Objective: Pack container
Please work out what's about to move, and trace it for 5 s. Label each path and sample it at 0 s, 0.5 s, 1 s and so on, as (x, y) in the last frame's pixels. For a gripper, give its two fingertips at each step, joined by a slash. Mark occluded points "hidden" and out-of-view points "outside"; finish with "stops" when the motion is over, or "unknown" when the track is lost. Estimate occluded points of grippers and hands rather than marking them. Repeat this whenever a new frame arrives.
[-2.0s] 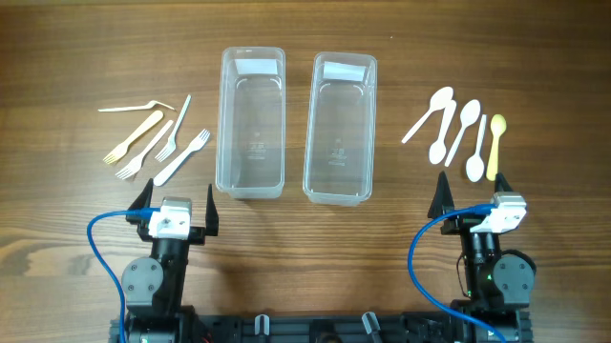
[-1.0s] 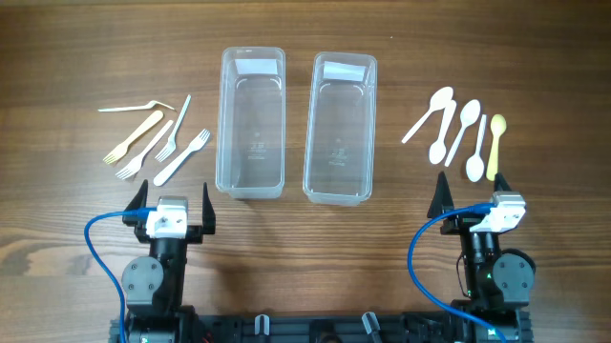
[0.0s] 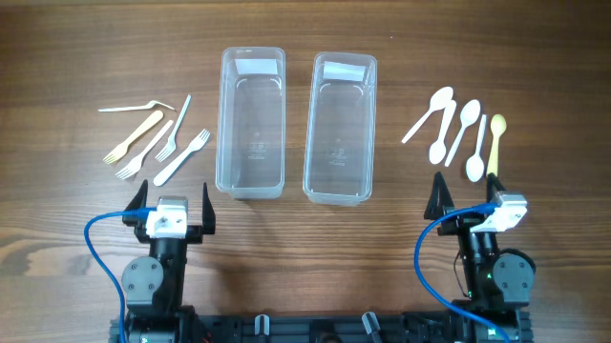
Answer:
white plastic spoon: (476, 152) (476, 152) (476, 152) (476, 152) (476, 152) (476, 152) (476, 152) (476, 152) (476, 152) (465, 149) (403, 141)
robot's right gripper: (437, 174)/(485, 174) (447, 165)/(496, 164) (432, 111)/(478, 122) (424, 102)/(465, 118) (429, 130)/(460, 138) (459, 133)/(495, 142) (484, 131)/(520, 141) (470, 141)/(487, 146) (473, 141)/(484, 145) (477, 146)/(478, 147) (448, 113)/(449, 113)

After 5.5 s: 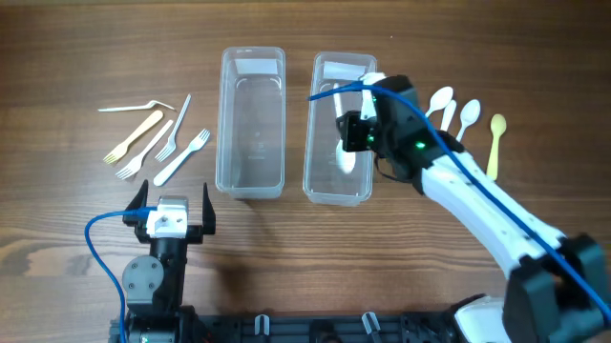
white plastic spoon: (342, 133) (342, 139) (342, 144) (342, 150) (342, 150) (342, 150) (342, 150) (344, 150) stops
yellow plastic spoon: (495, 146) (495, 146) (495, 146) (495, 146) (491, 146) (499, 127) (431, 115) (340, 135) (321, 157) stops
robot's right gripper: (339, 120)/(346, 120) (428, 109)/(454, 114) (518, 113)/(545, 122) (489, 132)/(513, 139) (486, 140)/(496, 143) (498, 133)/(499, 134) (412, 101)/(413, 101) (333, 119)/(349, 118) (450, 119)/(475, 126) (443, 127)/(461, 133) (433, 137)/(450, 141)

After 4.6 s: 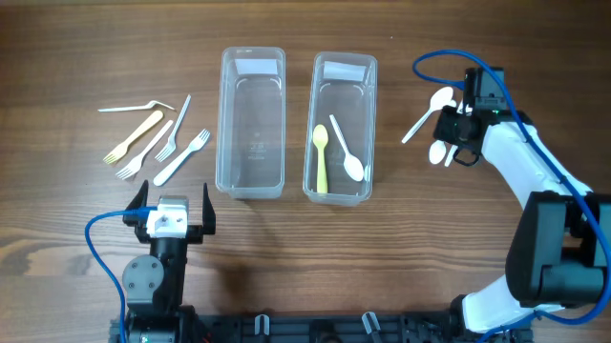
white wide-handled spoon: (442, 133) (442, 133) (434, 140) (434, 140) (435, 140) (435, 127) (385, 125) (352, 133) stops
white plastic spoon: (464, 130) (465, 131) (465, 131) (465, 131) hidden hidden (465, 131) (465, 131) (465, 131) (459, 123) (412, 85)
robot's right gripper: (443, 125)/(462, 131) (433, 137)/(447, 141) (438, 138)/(438, 138) (428, 148)/(448, 154) (426, 153)/(430, 154) (437, 154)/(439, 155) (347, 142)/(349, 141) (353, 109)/(377, 106) (469, 108)/(501, 121) (466, 136)/(467, 136) (399, 92)/(400, 92)

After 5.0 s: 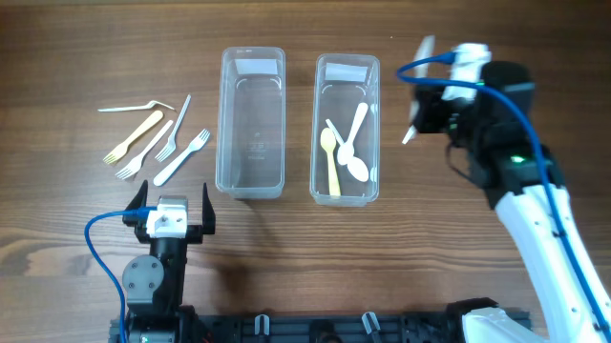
white plastic spoon: (419, 80) (346, 124) (341, 121) stops
white plastic spoon: (425, 110) hidden (425, 110) (425, 110) (425, 110) (428, 94) (408, 95) (338, 144) (333, 147) stops
robot's right gripper: (411, 89)/(412, 89) (346, 107)/(363, 106) (415, 92)/(437, 102) (414, 103)/(433, 112) (422, 107)/(439, 118) (428, 109)/(429, 110) (379, 90)/(379, 90) (343, 106)/(369, 107) (373, 107)/(409, 106) (446, 101)/(497, 112) (454, 129)/(508, 136)

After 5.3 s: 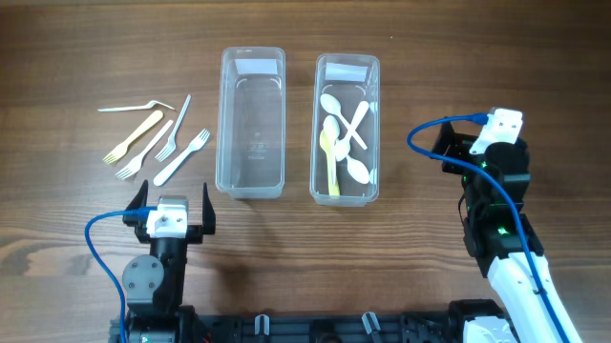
robot's left gripper: (147, 182)/(202, 184) (148, 182)/(202, 185) (148, 182)/(202, 185) (147, 182)/(202, 185) (148, 182)/(202, 185) (147, 182)/(202, 185) (165, 168)/(221, 181) (137, 103)/(196, 108) (152, 131)/(183, 137) (169, 139)/(192, 147) (183, 148)/(202, 157)
robot's right gripper: (447, 120)/(498, 128) (470, 143)/(525, 156) (450, 151)/(500, 162) (445, 144)/(494, 155) (434, 158)/(481, 167) stops

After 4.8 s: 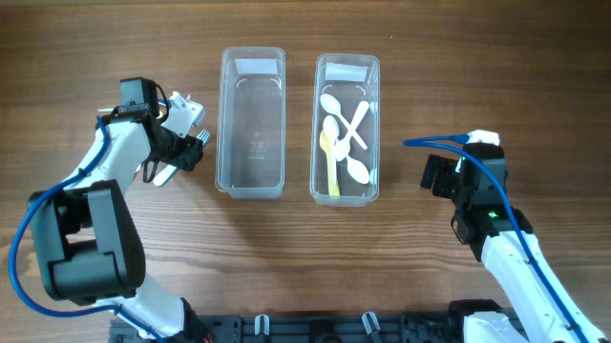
pale blue plastic fork: (182, 157) (184, 158) (170, 140) (225, 121) (242, 138) stops
white plastic fork: (174, 131) (174, 131) (174, 131) hidden hidden (174, 131) (176, 133) (179, 133) (235, 134) (276, 134) (276, 134)
robot's left gripper: (181, 147)/(201, 156) (189, 149)/(198, 154) (175, 129)/(176, 130) (230, 103)/(240, 104) (160, 81)/(207, 97) (158, 128)/(181, 136) (174, 133)/(186, 138) (181, 146)/(181, 146) (239, 102)/(239, 102) (166, 94)/(217, 96) (87, 130)/(133, 108)

